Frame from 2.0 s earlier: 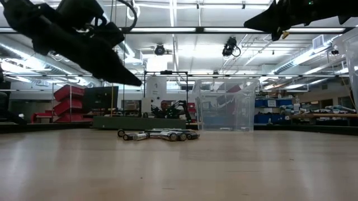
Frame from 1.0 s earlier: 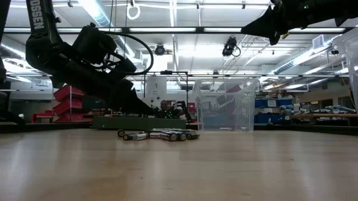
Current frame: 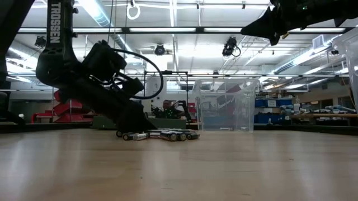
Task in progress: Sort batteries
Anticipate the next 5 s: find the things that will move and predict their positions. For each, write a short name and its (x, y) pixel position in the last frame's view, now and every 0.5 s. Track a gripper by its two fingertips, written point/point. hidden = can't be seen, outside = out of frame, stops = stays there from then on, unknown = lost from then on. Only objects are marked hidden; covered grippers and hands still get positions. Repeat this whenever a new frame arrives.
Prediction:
silver and black battery: (161, 131) (161, 131) (160, 127) (161, 105) (171, 60) (190, 27) (197, 40) (204, 52) (211, 65) (214, 72) (213, 72)
robot's left gripper: (155, 133)/(158, 134) (155, 134)/(157, 135) (157, 132)/(157, 133) (155, 105)/(156, 105) (161, 57)/(162, 56) (184, 34)/(185, 33) (196, 41)/(196, 41) (190, 53)/(190, 52) (205, 65)/(205, 65) (207, 70)/(207, 70) (207, 68)/(208, 68)
robot's right gripper: (241, 32)/(241, 32) (241, 32)/(241, 32) (240, 4)/(240, 4) outside (218, 4)/(218, 4) (235, 17)/(235, 17) (246, 30)/(246, 30) (250, 29)/(250, 29) (254, 38)/(254, 38) (255, 40)/(255, 40) (255, 41)/(255, 41)

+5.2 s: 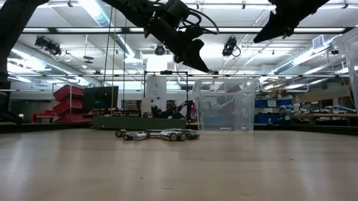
silver and black battery: (213, 72) (208, 78) (211, 74) (221, 126) (229, 127) (236, 128) (238, 128) stops
robot's left gripper: (204, 71)/(205, 71) (201, 75)/(202, 75) (204, 72)/(205, 72) (205, 77)/(206, 76) (205, 73)/(207, 73) outside (151, 3)/(153, 1) (137, 33)/(137, 32) (112, 76)/(110, 74) (136, 95)/(136, 96) (148, 115)/(148, 117)
robot's right gripper: (255, 41)/(255, 41) (256, 44)/(256, 44) (251, 51)/(251, 51) (249, 50)/(249, 50) (248, 50)/(248, 50) (244, 40)/(244, 40) (238, 20)/(238, 20) (232, 13)/(232, 13) (221, 10)/(221, 10) (221, 15)/(221, 15) (224, 22)/(224, 23)

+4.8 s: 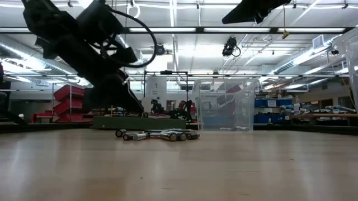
silver and black battery: (150, 132) (150, 132) (150, 132) (151, 130) (157, 100) (176, 39) (207, 34) (214, 58) (210, 67) (209, 70) (209, 73)
robot's left gripper: (142, 110)/(142, 112) (150, 127)/(150, 129) (148, 133)/(148, 135) (145, 135)/(145, 135) (156, 100)/(156, 100) (173, 25)/(173, 25) (210, 31)/(210, 30) (210, 61)/(210, 60) (206, 68)/(206, 67) (204, 72)/(205, 71) (208, 69)/(209, 69)
robot's right gripper: (224, 22)/(224, 22) (224, 24)/(224, 24) (225, 27)/(225, 27) (225, 28)/(225, 28) (227, 31)/(227, 31) (231, 36)/(231, 36) (245, 24)/(245, 24) (252, 28)/(252, 28) stops

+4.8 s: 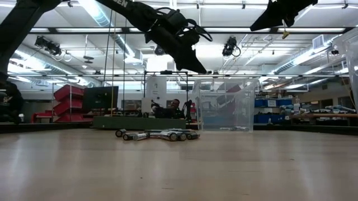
silver and black battery: (208, 73) (212, 73) (217, 73) (213, 95) (209, 126) (208, 129) stops
robot's left gripper: (204, 72)/(205, 71) (214, 73)/(214, 72) (214, 73)/(214, 73) (214, 73)/(215, 72) (210, 44)/(209, 40) (161, 66)/(158, 64) (160, 104)/(160, 104) (156, 119)/(156, 119) (155, 123)/(156, 123) (154, 129)/(157, 130) (153, 137)/(156, 138)
robot's right gripper: (252, 29)/(252, 29) (254, 33)/(254, 33) (255, 34)/(255, 34) (255, 34)/(255, 34) (256, 36)/(256, 36) (253, 40)/(253, 40) (247, 46)/(247, 46) (245, 43)/(245, 43) stops

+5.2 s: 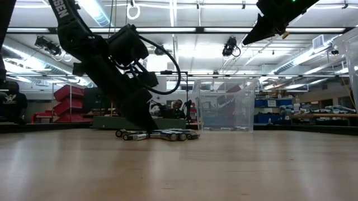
silver and black battery: (173, 131) (173, 131) (173, 131) (173, 130) (172, 124) (177, 101) (195, 82) (210, 68) (213, 75) stops
robot's left gripper: (154, 132)/(157, 133) (166, 123)/(168, 124) (167, 136)/(168, 137) (165, 137)/(166, 138) (164, 127)/(164, 128) (174, 86)/(175, 86) (191, 50)/(192, 50) (208, 71)/(208, 71) (207, 77)/(207, 77) stops
robot's right gripper: (244, 43)/(244, 43) (244, 43)/(244, 43) (244, 43)/(244, 43) (238, 34)/(238, 34) (234, 22)/(234, 22) (234, 24)/(234, 24) (236, 31)/(236, 31) (247, 43)/(247, 43) stops

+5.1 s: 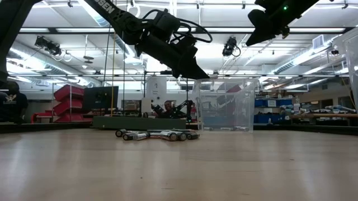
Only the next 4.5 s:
silver and black battery: (213, 77) (213, 83) (214, 115) (217, 128) (220, 130) stops
robot's left gripper: (207, 79)/(208, 78) (206, 79)/(207, 79) (207, 77)/(209, 77) (201, 47)/(203, 45) (153, 60)/(148, 58) (154, 81)/(150, 80) (157, 106)/(155, 107) (159, 124)/(157, 125) (158, 132)/(157, 133) (158, 133)/(157, 134)

